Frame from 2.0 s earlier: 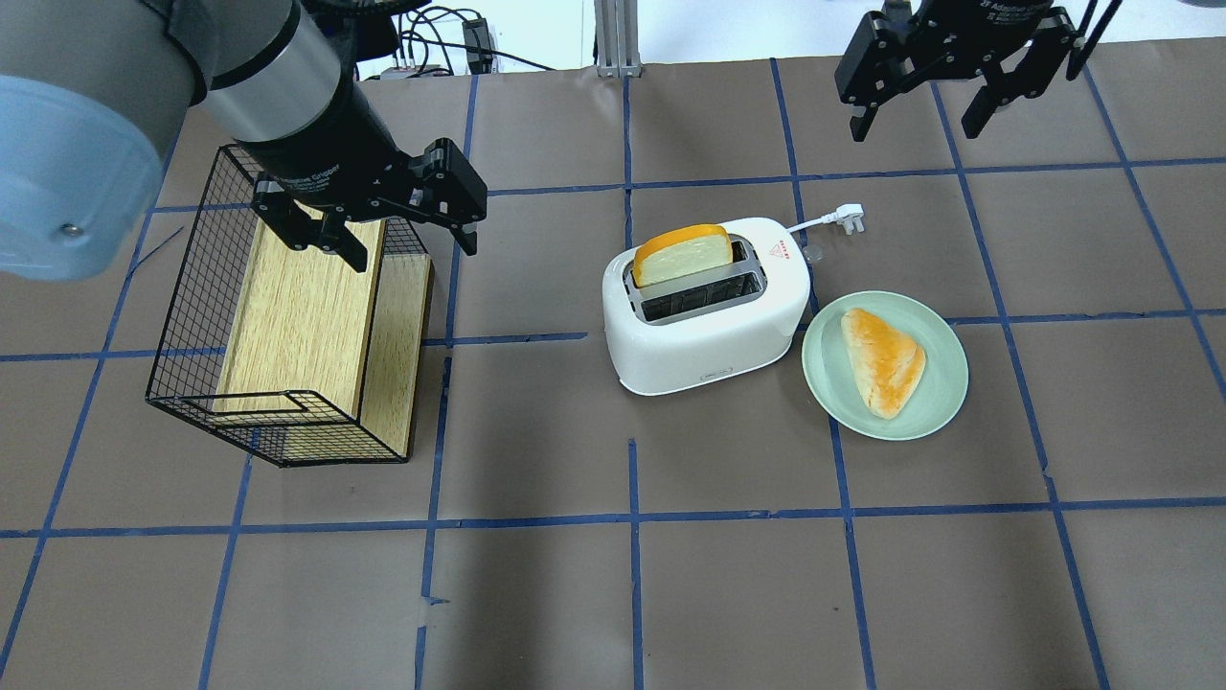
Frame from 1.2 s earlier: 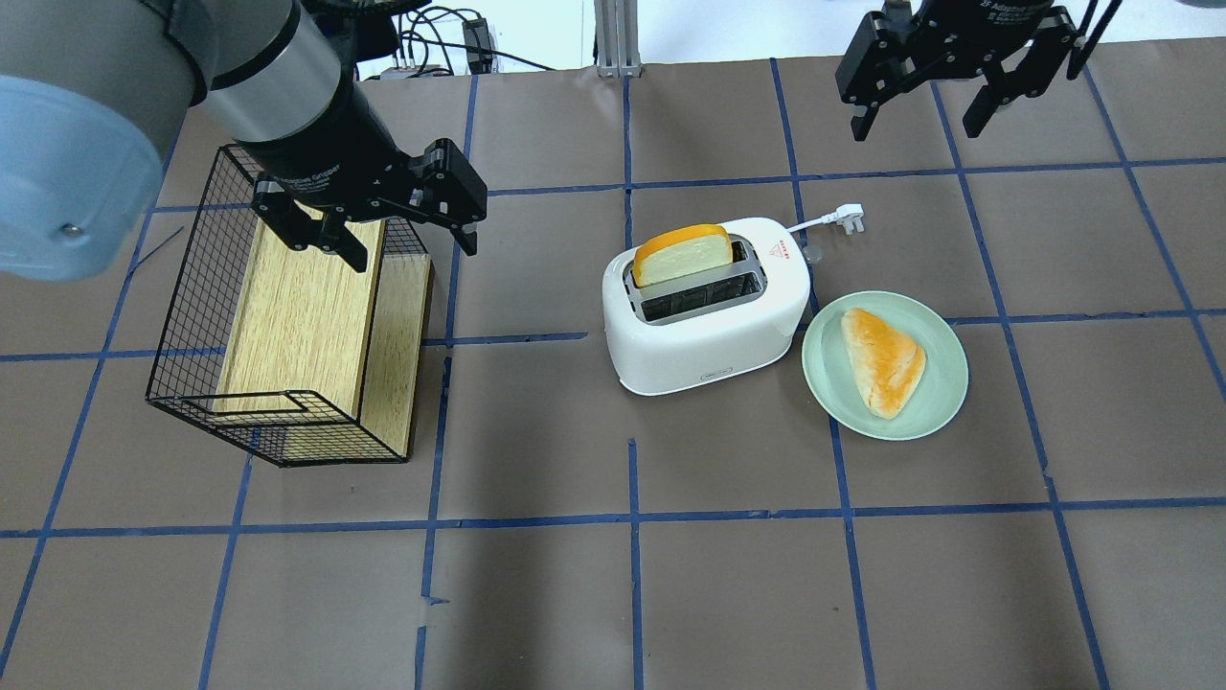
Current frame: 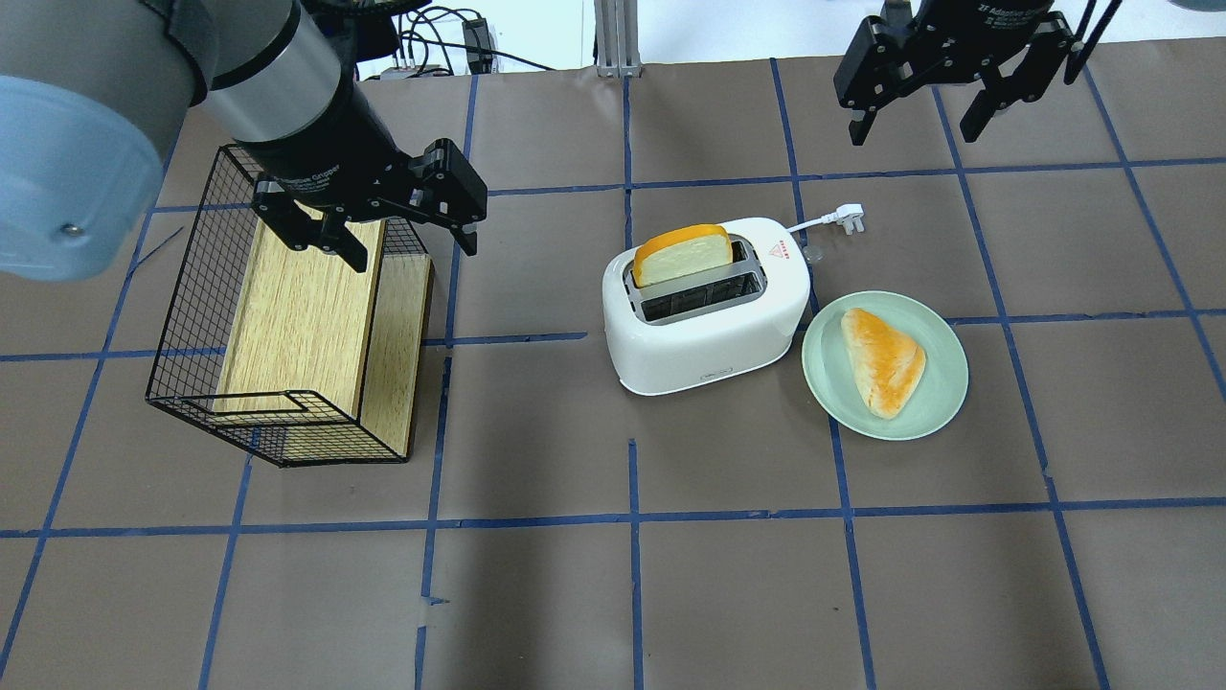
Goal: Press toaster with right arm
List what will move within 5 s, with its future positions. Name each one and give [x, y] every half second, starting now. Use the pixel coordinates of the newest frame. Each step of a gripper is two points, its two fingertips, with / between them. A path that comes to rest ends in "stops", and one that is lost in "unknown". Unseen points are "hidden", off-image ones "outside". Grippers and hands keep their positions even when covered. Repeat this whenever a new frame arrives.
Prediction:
right gripper: [856, 144]/[967, 140] [863, 154]/[958, 136] [875, 164]/[929, 128] [866, 153]/[881, 140] [854, 167]/[853, 159] [843, 192]/[841, 185] [832, 218]/[830, 211] [823, 241]/[821, 233] [820, 249]/[819, 241] [818, 256]/[816, 249] [816, 263]/[814, 256]

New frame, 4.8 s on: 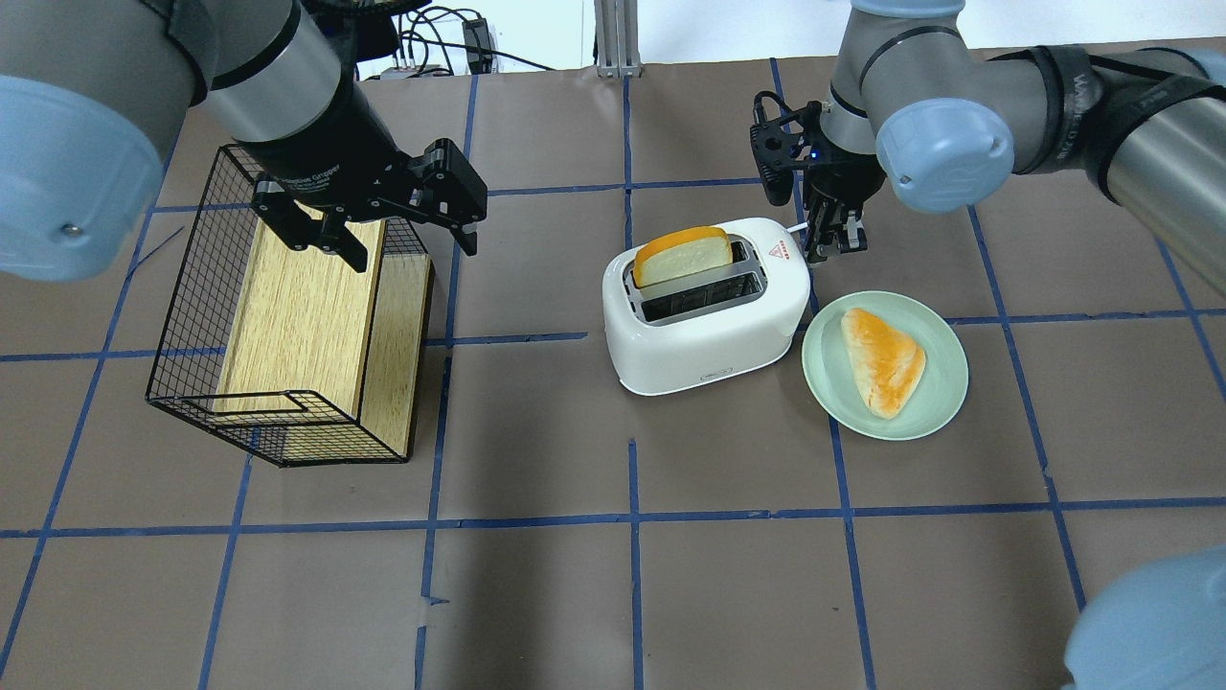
right gripper: [816, 261]/[814, 253] [816, 267]/[814, 259] [816, 273]/[814, 265] [817, 279]/[814, 271] [817, 285]/[814, 277] [818, 290]/[814, 283] [824, 270]/[821, 262] [832, 244]/[828, 236] [841, 215]/[837, 207] [844, 181]/[845, 173] [840, 160]/[850, 151]

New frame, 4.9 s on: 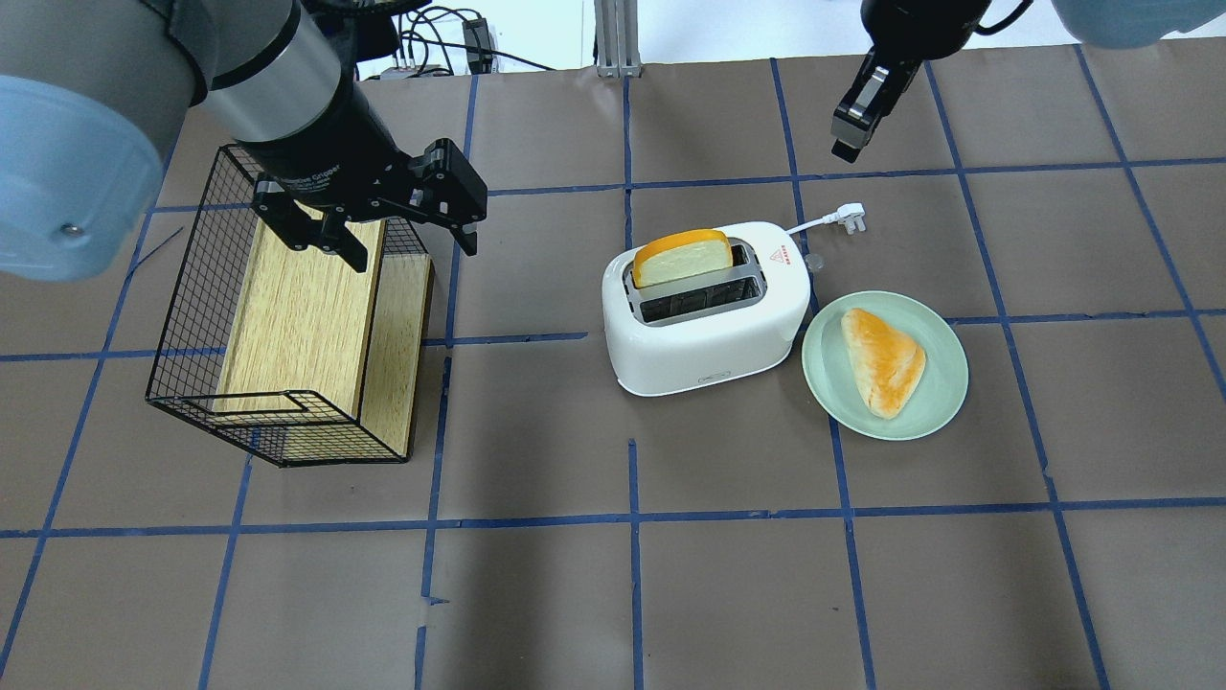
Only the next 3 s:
right gripper: [843, 159]/[849, 151] [827, 166]/[857, 151] [830, 168]/[895, 142] [835, 169]/[935, 132] [832, 171]/[934, 142] [829, 172]/[934, 151] [826, 174]/[933, 161]

